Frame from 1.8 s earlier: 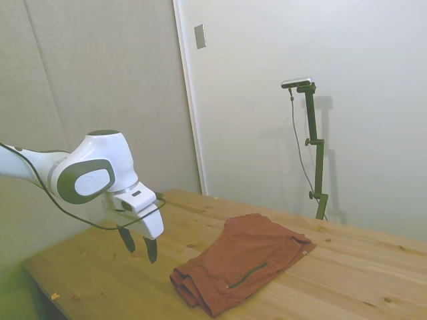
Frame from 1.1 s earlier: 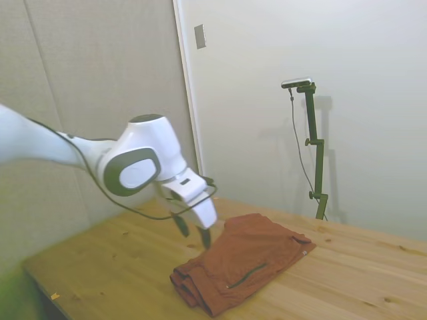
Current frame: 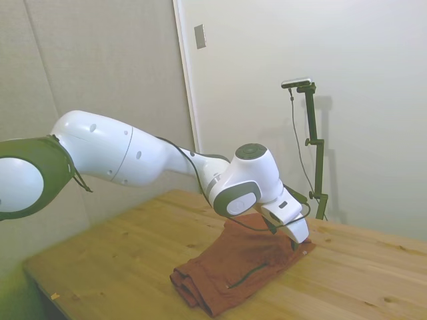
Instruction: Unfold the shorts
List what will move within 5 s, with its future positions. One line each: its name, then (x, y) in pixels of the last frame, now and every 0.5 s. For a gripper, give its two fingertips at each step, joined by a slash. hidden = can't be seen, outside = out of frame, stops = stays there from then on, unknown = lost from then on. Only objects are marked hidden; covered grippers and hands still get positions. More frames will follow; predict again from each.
rust-red shorts: (240, 261) (240, 261) (240, 261) (240, 261) (240, 260) (240, 256) (238, 251) (238, 251) (238, 250) stops
robot gripper: (274, 234)/(295, 251) (283, 235)/(303, 253) (286, 237)/(300, 250) (288, 239)/(297, 246) (283, 233)/(286, 235) (245, 202)/(249, 203) (218, 187)/(222, 189) (210, 193)/(213, 194) (206, 200)/(210, 201) (203, 203)/(207, 204) (202, 202)/(209, 205)

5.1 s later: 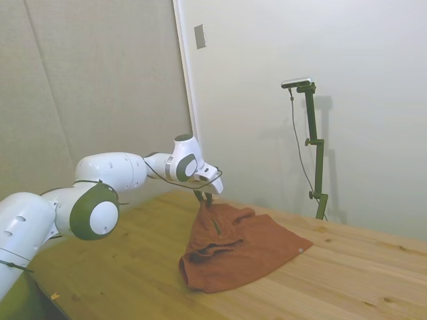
robot gripper: (202, 202)/(209, 205) (205, 197)/(218, 199) (206, 208)/(224, 213) (198, 229)/(220, 234) (209, 229)/(232, 234) (218, 233)/(242, 240) (224, 237)/(247, 246) (228, 238)/(244, 244) (233, 240)/(240, 243) (231, 238)/(235, 239) (204, 226)/(208, 228)

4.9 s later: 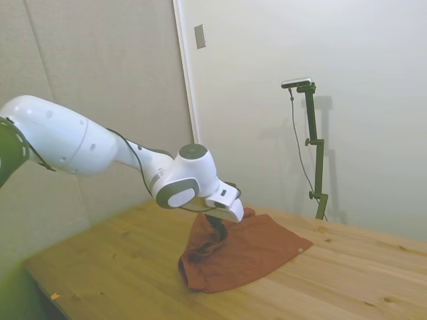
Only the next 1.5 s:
rust-red shorts: (237, 247) (224, 245) (216, 245) (216, 245)
robot gripper: (217, 227)/(221, 229) (155, 223)/(158, 224) (120, 244)/(123, 245) (119, 252)/(123, 253)

